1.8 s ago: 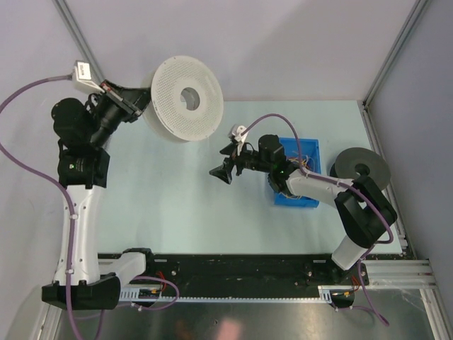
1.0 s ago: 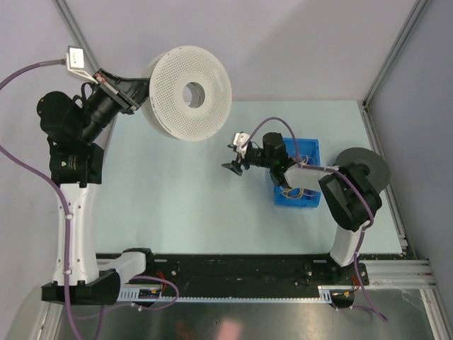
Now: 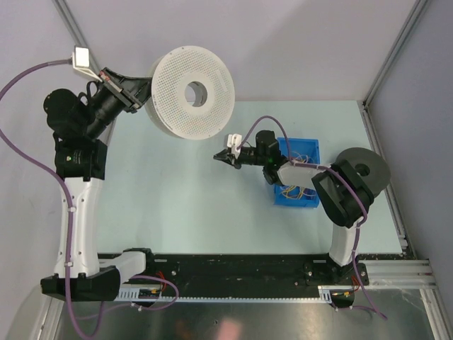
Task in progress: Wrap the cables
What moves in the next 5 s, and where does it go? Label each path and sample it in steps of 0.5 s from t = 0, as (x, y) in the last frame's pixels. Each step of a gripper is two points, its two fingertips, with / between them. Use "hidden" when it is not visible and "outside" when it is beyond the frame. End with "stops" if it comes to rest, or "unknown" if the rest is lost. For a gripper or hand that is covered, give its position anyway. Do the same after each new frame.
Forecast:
white perforated spool: (190, 93) (194, 121) (197, 141) (199, 152) (194, 135) (187, 113) (179, 91) (173, 85) (168, 84) (162, 84) (183, 131)
thin white cable: (215, 140) (205, 148) (203, 147) (214, 135) (213, 132) (210, 134) (207, 136) (205, 133) (204, 130) (203, 128) (196, 147)
robot's left gripper: (160, 78)/(160, 78) (164, 99)/(164, 99) (184, 136)/(184, 136) (188, 143)/(188, 143) (175, 116)/(175, 116) (155, 84)/(155, 84) (147, 78)/(147, 78) (142, 76)/(142, 76) (140, 75)/(140, 75) (131, 79)/(131, 79) (168, 119)/(168, 119)
robot's right gripper: (214, 156)/(214, 156) (215, 174)/(215, 174) (224, 141)/(224, 141) (243, 119)/(243, 119) (232, 140)/(233, 136) (227, 151)/(235, 137) (220, 167)/(227, 152) (214, 164)/(221, 147) (194, 170)/(202, 153) (197, 173)/(197, 173) (212, 177)/(212, 177)

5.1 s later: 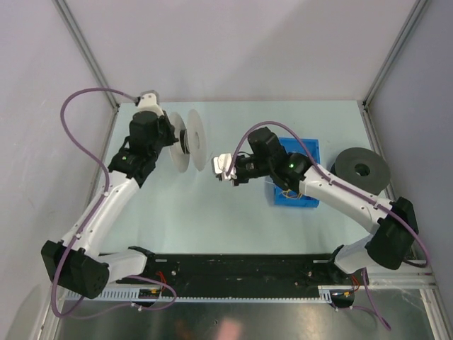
white perforated spool: (188, 142) (195, 163) (202, 155) (200, 124) (186, 99) (170, 78) (167, 82) (164, 80) (165, 78) (163, 82) (170, 104)
thin white cable: (195, 152) (200, 154) (210, 140) (212, 120) (215, 106) (220, 97) (208, 114) (205, 114) (210, 112) (206, 123) (197, 143)
robot's left gripper: (173, 127)/(173, 127) (186, 147)/(186, 147) (205, 159)/(205, 159) (178, 105)/(178, 105) (149, 68)/(149, 68) (134, 70)/(134, 70) (133, 81)/(133, 81) (131, 82)/(131, 82) (131, 81)/(131, 81) (129, 81)/(129, 81) (140, 96)/(140, 96)
robot's right gripper: (216, 175)/(216, 175) (217, 138)/(217, 138) (235, 108)/(235, 108) (233, 116)/(233, 116) (220, 144)/(226, 125) (227, 149)/(238, 132) (213, 146)/(228, 130) (194, 149)/(206, 135) (194, 143)/(206, 130) (198, 166)/(198, 166) (203, 193)/(203, 193)

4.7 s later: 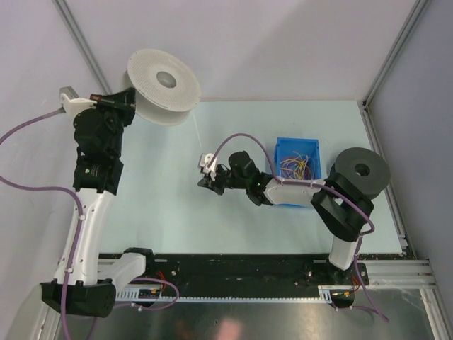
white perforated spool: (162, 87) (178, 120) (191, 147) (204, 166) (212, 177) (214, 180) (213, 178) (206, 180) (203, 165) (208, 144) (210, 137)
thin white cable: (197, 133) (196, 152) (198, 165) (207, 167) (214, 168) (220, 166) (221, 165) (207, 173) (201, 160) (207, 141) (210, 136)
robot's left gripper: (131, 88)/(131, 88) (156, 105)/(156, 105) (180, 133)/(180, 133) (200, 151)/(200, 151) (207, 163)/(207, 163) (207, 168)/(207, 168) (207, 165)/(207, 165) (202, 169)/(202, 169) (197, 151)/(197, 151) (195, 119)/(195, 119) (193, 105)/(193, 105)
robot's right gripper: (199, 183)/(199, 183) (202, 200)/(202, 200) (207, 185)/(207, 185) (212, 152)/(212, 152) (232, 132)/(232, 132) (239, 133)/(239, 133) (245, 137)/(245, 137) (251, 162)/(253, 140) (259, 177)/(259, 155) (259, 160)/(265, 138) (253, 155)/(261, 134)

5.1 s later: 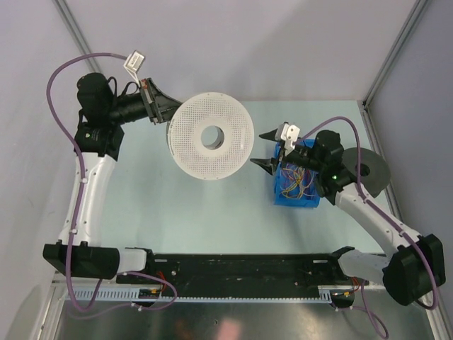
white perforated spool: (210, 136) (209, 130) (209, 120) (204, 104) (197, 99) (195, 101) (195, 102) (194, 107) (187, 116) (198, 136) (202, 138)
thin white cable: (210, 136) (209, 130) (209, 121) (209, 112) (212, 121) (212, 122) (212, 123) (208, 125) (197, 131) (199, 142) (201, 143)
robot's left gripper: (192, 108)/(192, 108) (192, 111)/(192, 111) (189, 94)/(189, 94) (176, 91)/(176, 91) (169, 90)/(169, 90) (169, 94)/(169, 94) (169, 95)/(169, 95) (169, 96)/(169, 96) (160, 108)/(160, 108) (174, 127)/(174, 127) (178, 130)/(178, 130)
robot's right gripper: (250, 159)/(258, 137) (240, 171)/(246, 152) (231, 165)/(238, 152) (235, 134)/(246, 129) (230, 130)/(240, 124) (228, 130)/(237, 123) (225, 129)/(232, 123) (227, 124)/(227, 124) (220, 148)/(220, 148) (209, 167)/(209, 167) (194, 154)/(194, 154)

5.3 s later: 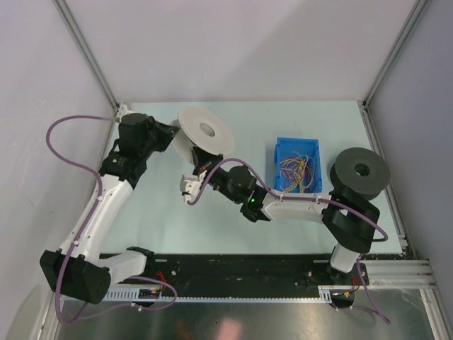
white perforated spool: (202, 137) (203, 130) (204, 125) (205, 124) (206, 124) (207, 123) (209, 119) (213, 115) (218, 111) (221, 109) (222, 108)
thin white cable: (201, 141) (202, 135) (203, 129) (203, 129) (205, 128) (206, 127) (208, 124) (212, 119) (216, 116) (220, 113) (220, 113)
robot's left gripper: (178, 129)/(178, 129) (180, 129)/(180, 129) (181, 127)/(181, 127) (183, 127)/(183, 127) (185, 128)/(185, 128) (186, 128)/(186, 128) (189, 129)/(189, 129) (204, 135)/(204, 135) (212, 129)/(212, 129) (215, 125)/(215, 125) (215, 126)/(215, 126)
robot's right gripper: (193, 147)/(193, 147) (199, 142)/(199, 142) (200, 140)/(200, 140) (201, 139)/(201, 139) (203, 139)/(203, 139) (203, 138)/(203, 138) (205, 137)/(205, 137) (217, 132)/(217, 132) (223, 123)/(223, 123) (226, 119)/(226, 119) (226, 118)/(226, 118)

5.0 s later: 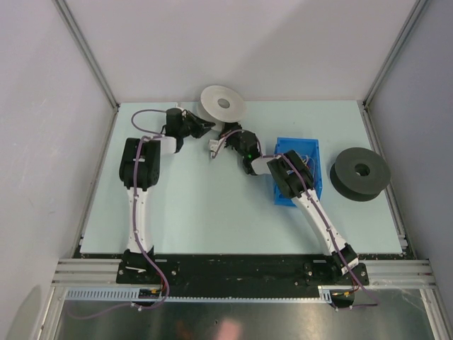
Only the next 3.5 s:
white perforated spool: (222, 108) (220, 108) (215, 113) (212, 115) stops
thin white cable: (220, 113) (219, 114) (213, 122) (208, 130) stops
robot's left gripper: (215, 125)/(215, 125) (213, 127)/(214, 125) (208, 135)/(210, 130) (204, 139)/(207, 132) (201, 146)/(205, 137) (194, 147)/(202, 133) (173, 130)/(188, 119) (192, 114)/(213, 120)
robot's right gripper: (226, 118)/(226, 118) (225, 116)/(225, 115) (226, 126)/(226, 125) (226, 130)/(225, 127) (223, 138)/(223, 133) (209, 143)/(211, 131) (222, 107)/(240, 88) (303, 101)/(330, 95)

